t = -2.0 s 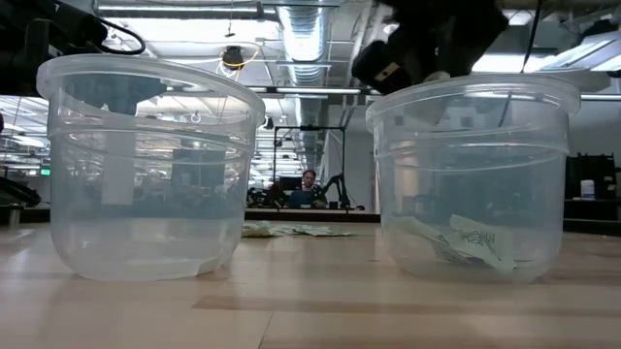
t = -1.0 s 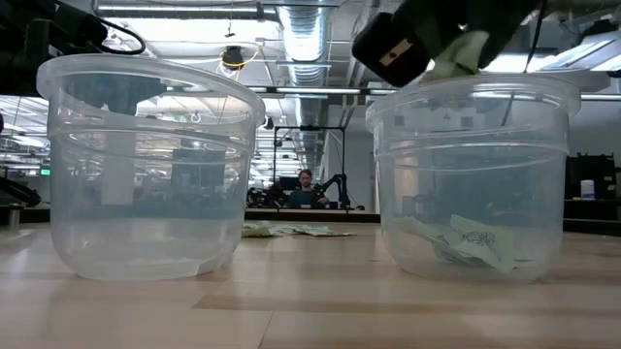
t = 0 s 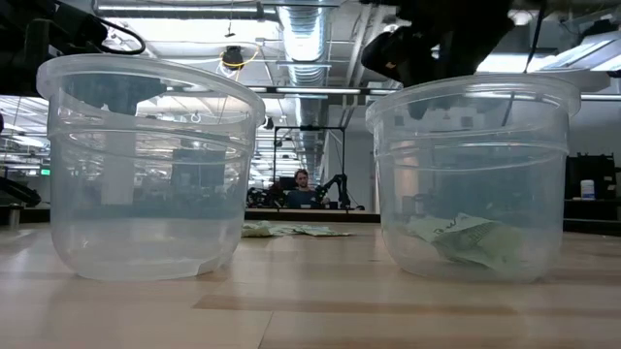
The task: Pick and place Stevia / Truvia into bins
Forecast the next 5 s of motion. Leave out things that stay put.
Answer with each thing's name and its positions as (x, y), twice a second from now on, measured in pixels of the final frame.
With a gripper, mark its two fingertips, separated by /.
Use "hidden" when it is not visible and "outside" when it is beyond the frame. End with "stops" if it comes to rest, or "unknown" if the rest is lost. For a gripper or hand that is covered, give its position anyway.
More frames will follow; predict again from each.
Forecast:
green sweetener packet: (326, 231) (326, 231) (326, 231) (326, 231) (326, 231) (326, 231) (326, 231) (328, 230) (329, 219) (335, 210) (354, 111)
robot's right gripper: (438, 109)/(414, 118) (371, 123)/(358, 126) (341, 155)/(328, 155) (334, 190)/(322, 188) (340, 218)/(327, 217) (335, 222)/(323, 221) (333, 228)/(323, 227) (331, 228)/(329, 228) (326, 216)/(325, 215) (335, 206)/(335, 206) (349, 118)/(349, 118)

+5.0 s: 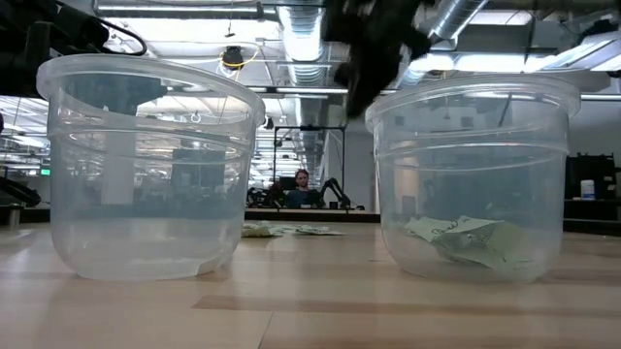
green sweetener packet: (354, 111) (404, 41) (474, 20) (456, 37) (460, 129) (464, 221) stops
robot's right gripper: (349, 118)/(349, 118) (392, 39)/(392, 39) (455, 4)/(455, 4) (446, 29)/(436, 34) (469, 6)/(434, 25) (455, 5)/(433, 17) outside outside/(545, 1) (547, 36)/(526, 44) (527, 63)/(510, 71) (524, 67)/(507, 75)

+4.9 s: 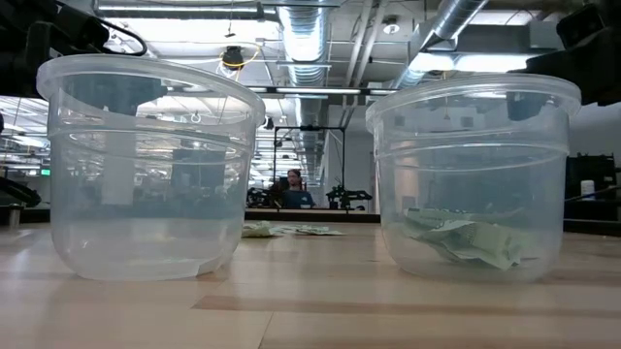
robot's left gripper: (166, 90)/(160, 86) (166, 90)/(161, 86) (166, 90)/(161, 86) (172, 84)/(169, 82) (162, 6)/outside (224, 46)/(224, 48) (243, 114)/(239, 115) (256, 153)/(253, 152) (254, 171)/(248, 171) (263, 173)/(255, 173) (270, 174)/(257, 176)

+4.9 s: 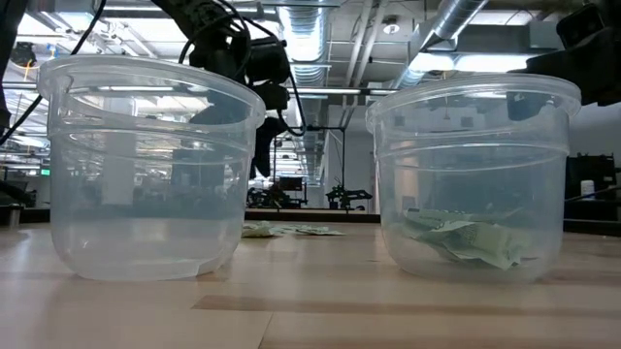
green sweetener packet: (252, 227) (252, 227) (252, 227) (252, 226) (249, 225) (244, 211) (243, 101) (224, 64) (202, 48) (180, 25) (180, 9)
robot's left gripper: (270, 175)/(257, 177) (269, 192)/(255, 194) (260, 214)/(245, 217) (257, 224)/(242, 227) (251, 226)/(246, 226) (245, 223)/(245, 223) (245, 119)/(245, 119) (205, 51)/(205, 51) (191, 71)/(191, 71) (169, 22)/(169, 22) outside

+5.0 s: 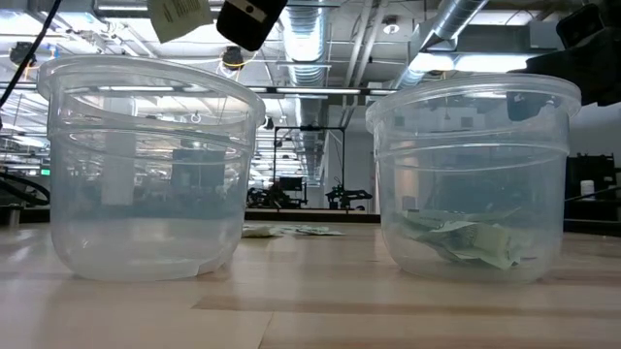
green sweetener packet: (180, 9) (178, 127) (157, 248) stops
robot's left gripper: outside outside (192, 11)/outside (267, 64)/(255, 61) (276, 105)/(267, 103) (273, 167)/(264, 166) (272, 193)/(264, 193) (278, 204)/(262, 206) (278, 212)/(260, 215) (277, 212)/(260, 215) (275, 230)/(256, 232)

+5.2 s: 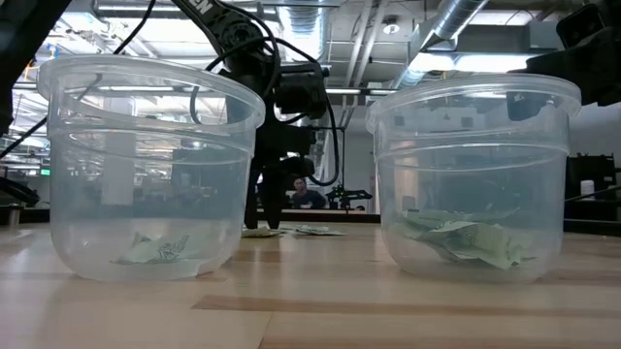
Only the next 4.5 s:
green sweetener packet: (263, 231) (260, 229) (240, 133) (220, 38) (191, 27) (158, 52) (167, 90) (141, 212) (134, 240) (134, 240)
robot's left gripper: (275, 230)/(256, 232) (267, 230)/(261, 231) (261, 204)/(260, 204) (237, 44)/(236, 43) (202, 26)/(195, 22) (166, 75)/(156, 71) (175, 70)/(161, 64) (205, 90)/(165, 76) (292, 59)/(277, 57) (307, 103)/(299, 103)

